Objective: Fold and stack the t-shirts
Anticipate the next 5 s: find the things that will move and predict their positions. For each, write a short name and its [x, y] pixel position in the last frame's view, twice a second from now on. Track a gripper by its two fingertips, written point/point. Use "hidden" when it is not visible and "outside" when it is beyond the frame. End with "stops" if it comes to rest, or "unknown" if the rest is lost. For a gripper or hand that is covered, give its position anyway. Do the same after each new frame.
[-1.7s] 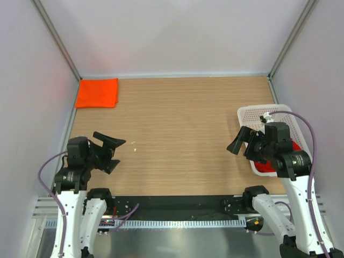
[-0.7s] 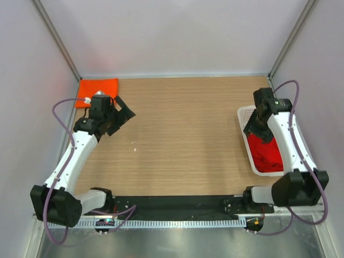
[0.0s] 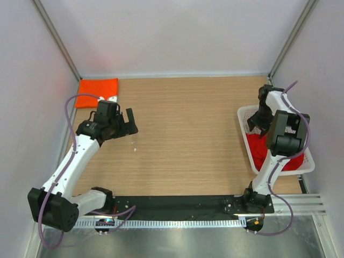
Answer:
red t-shirt: [274, 153] [273, 134] [262, 117] [210, 110] [197, 152] [195, 153] [194, 153] [180, 156] [157, 162] [155, 161] [158, 156]
robot's left gripper: [118, 134]/[137, 129] [110, 132]/[131, 132] [110, 128]/[132, 127] [109, 122]/[130, 116] [106, 128]/[126, 120] [141, 151]/[158, 148] [150, 159]/[166, 155] [156, 157]/[156, 157] [133, 142]/[145, 138] [131, 170]/[144, 166] [134, 177]/[146, 173]
robot's right gripper: [252, 131]/[261, 138] [262, 133]/[262, 133] [279, 65]/[279, 65] [186, 81]/[186, 81] [184, 114]/[198, 122] [209, 137]/[226, 140] [202, 143]/[218, 143] [183, 147]/[196, 146] [157, 137]/[172, 134] [166, 191]/[177, 180] [157, 198]/[167, 189]

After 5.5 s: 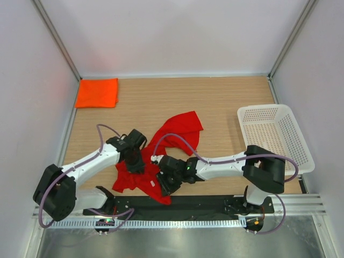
red t-shirt: [158, 156] [162, 143] [171, 115] [208, 101] [204, 118] [166, 138] [154, 147] stops
robot's left gripper: [141, 173]/[143, 172] [138, 138]/[138, 138] [147, 95]/[147, 95] [186, 91]/[186, 91] [168, 95]/[169, 95] [111, 129]/[113, 127] [108, 136]/[123, 130] [126, 146]/[136, 141] [125, 147]/[138, 141] [121, 146]/[135, 139] [118, 139]/[131, 133]
robot's right gripper: [163, 195]/[165, 193] [160, 164]/[160, 164] [203, 80]/[203, 80] [255, 39]/[255, 39] [239, 42]/[239, 42] [144, 82]/[149, 80] [181, 127]/[194, 124] [201, 166]/[210, 165] [196, 173]/[203, 174] [203, 172]/[203, 172] [204, 124]/[204, 124]

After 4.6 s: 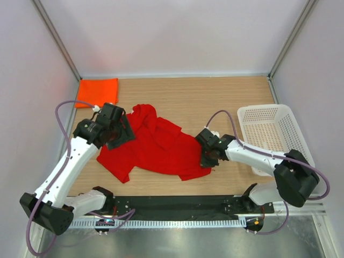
red t-shirt: [154, 146] [154, 147] [154, 147] [153, 146] [152, 142] [154, 140] [155, 137] [156, 136] [158, 132] stops
robot's left gripper: [120, 144]/[134, 138] [117, 139]/[132, 133] [116, 148]/[130, 140] [115, 150]/[128, 141] [112, 146]/[125, 138] [118, 153]/[128, 145] [121, 166]/[130, 157] [125, 166]/[126, 165] [130, 128]/[130, 127] [124, 125]/[132, 121] [125, 124]/[132, 120]
robot's right gripper: [203, 166]/[203, 166] [199, 115]/[203, 116] [188, 170]/[200, 167] [192, 174]/[192, 174] [194, 132]/[194, 132] [194, 121]/[204, 120] [204, 146]/[215, 145] [206, 145]/[217, 145] [206, 146]/[216, 146] [203, 144]/[214, 145] [201, 144]/[211, 145]

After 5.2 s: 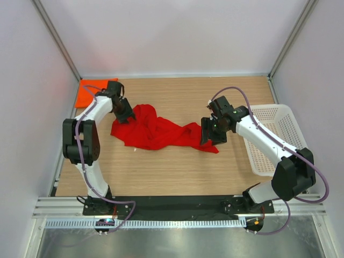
robot's left gripper: [130, 122]/[135, 119] [149, 137]/[153, 134] [144, 131]/[149, 129] [131, 136]/[133, 135] [133, 135]/[135, 133] [134, 134]/[137, 132] [156, 141]/[160, 139] [143, 130]/[147, 128] [132, 139]/[139, 137] [136, 137]/[141, 136] [140, 135]/[141, 135]

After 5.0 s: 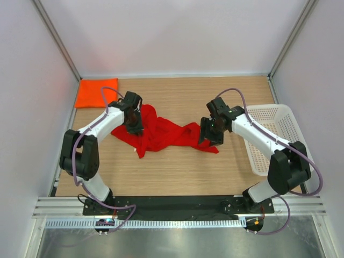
red t-shirt: [160, 131] [160, 132] [161, 132] [161, 131] [172, 123] [160, 117] [158, 142] [150, 141] [126, 144] [145, 149] [174, 149]
robot's left gripper: [139, 135]/[141, 134] [142, 135]/[142, 135] [142, 135]/[142, 135] [140, 133]/[140, 133] [125, 111]/[125, 111] [91, 91]/[91, 91] [55, 102]/[55, 102] [75, 64]/[75, 64] [11, 106]/[11, 106] [106, 54]/[106, 54] [137, 92]/[137, 92]
robot's right gripper: [199, 144]/[209, 146] [189, 130]/[199, 132] [190, 132]/[198, 132] [201, 130]/[201, 130] [227, 105]/[227, 105] [256, 90]/[256, 90] [257, 101]/[257, 101] [239, 89]/[239, 89] [264, 109]/[264, 109] [223, 95]/[223, 95] [223, 107]/[223, 107]

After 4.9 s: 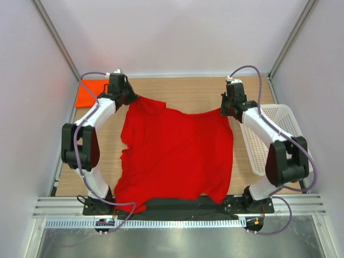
red t-shirt: [174, 153] [171, 134] [171, 134] [171, 134] [171, 138] [171, 144] [171, 144] [171, 144] [171, 144] [170, 143] [168, 143]
robot's left gripper: [137, 97]/[138, 97] [136, 75]/[136, 75] [135, 76]/[135, 76] [136, 82]/[136, 82] [133, 97]/[133, 97] [131, 114]/[132, 114] [125, 130]/[131, 123] [113, 112]/[120, 107] [122, 114]/[126, 110] [118, 120]/[122, 117] [113, 123]/[117, 120]
robot's right gripper: [223, 111]/[223, 111] [218, 99]/[218, 99] [222, 94]/[222, 94] [220, 90]/[220, 90] [221, 96]/[221, 96] [223, 106]/[223, 106] [220, 118]/[227, 118] [216, 94]/[225, 96] [216, 101]/[221, 102] [220, 103]/[225, 104] [220, 116]/[223, 117]

